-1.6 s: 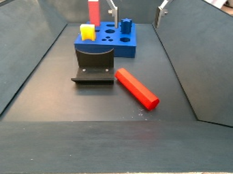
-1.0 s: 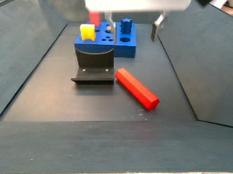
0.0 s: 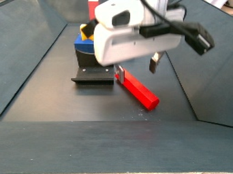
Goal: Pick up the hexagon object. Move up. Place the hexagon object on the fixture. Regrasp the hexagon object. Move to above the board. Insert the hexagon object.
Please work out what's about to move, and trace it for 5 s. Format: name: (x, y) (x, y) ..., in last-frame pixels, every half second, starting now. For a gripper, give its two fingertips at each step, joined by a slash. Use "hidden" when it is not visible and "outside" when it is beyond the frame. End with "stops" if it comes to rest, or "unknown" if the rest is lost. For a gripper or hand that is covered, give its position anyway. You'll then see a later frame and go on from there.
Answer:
red hexagonal peg: (137, 89) (137, 89) (136, 89) (136, 88) (137, 81) (138, 74) (140, 65) (142, 51) (144, 34) (137, 21) (125, 11)
gripper: (124, 81)/(150, 73) (127, 96)/(151, 86) (127, 103)/(151, 92) (135, 98)/(146, 93) (134, 94)/(144, 90) (134, 88)/(144, 83) (135, 77)/(146, 73) (137, 63)/(149, 58) (140, 45)/(153, 41) (129, 29)/(144, 27) (118, 20)/(131, 19)

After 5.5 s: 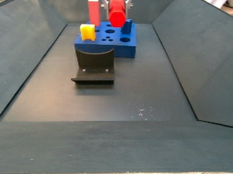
red hexagonal peg: (117, 8) (109, 11) (102, 15) (98, 24) (96, 35) (94, 45) (93, 51) (92, 53) stops
gripper: (110, 18)/(123, 18) (102, 19)/(116, 19) (96, 23)/(111, 22) (88, 23)/(103, 22) (88, 39)/(101, 39) (87, 57)/(100, 57) (87, 63)/(99, 63) (77, 56)/(105, 56) (74, 38)/(104, 38) (70, 18)/(102, 17) outside

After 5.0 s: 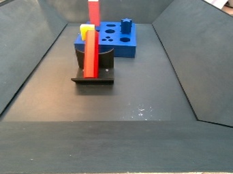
red hexagonal peg: (91, 54) (91, 54) (91, 54) (91, 54) (91, 54) (91, 54) (91, 54) (91, 54) (92, 54) (95, 49) (95, 35)
gripper: outside outside outside outside outside outside (77, 0)/outside (78, 21)/(107, 20) (80, 37)/(107, 36) (89, 41)/(101, 40) (87, 24)/(99, 23)

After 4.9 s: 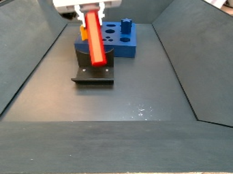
red hexagonal peg: (95, 39) (92, 20) (89, 3) (86, 1) hidden hidden hidden hidden (130, 1) (131, 9) (129, 14)
gripper: (88, 27)/(100, 25) (84, 8)/(97, 7) outside outside outside outside outside outside outside outside (125, 1)/(136, 1)

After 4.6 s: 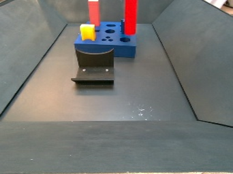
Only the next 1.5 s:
red hexagonal peg: (131, 11) (129, 14) (127, 18) (126, 21)
gripper: outside (125, 2)/(136, 1) (124, 5)/(135, 6) (120, 7)/(130, 9)

